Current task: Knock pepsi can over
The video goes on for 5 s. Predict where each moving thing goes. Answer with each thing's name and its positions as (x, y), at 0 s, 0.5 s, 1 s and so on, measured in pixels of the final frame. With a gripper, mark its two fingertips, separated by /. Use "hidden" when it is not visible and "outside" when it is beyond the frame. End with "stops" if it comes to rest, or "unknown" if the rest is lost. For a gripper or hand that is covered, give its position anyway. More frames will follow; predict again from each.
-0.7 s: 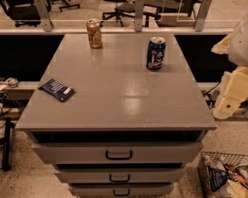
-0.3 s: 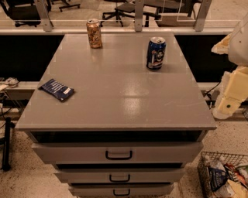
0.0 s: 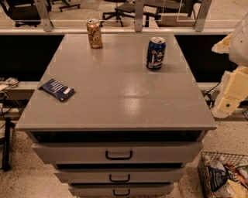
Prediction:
blue Pepsi can: (156, 53) (156, 53) (156, 53) (156, 53) (156, 53) (156, 53) (150, 58) (140, 64) (135, 70) (137, 77) (138, 77)
white and yellow robot gripper: (218, 114)/(213, 49) (205, 101)/(210, 45) (189, 90)/(199, 42) (172, 81)/(187, 39) (161, 76)/(178, 41) (154, 77)/(170, 46) (145, 76)/(160, 46) (136, 73)/(150, 44) (128, 74)/(140, 43) (127, 73)/(138, 40) (146, 67)/(157, 32)

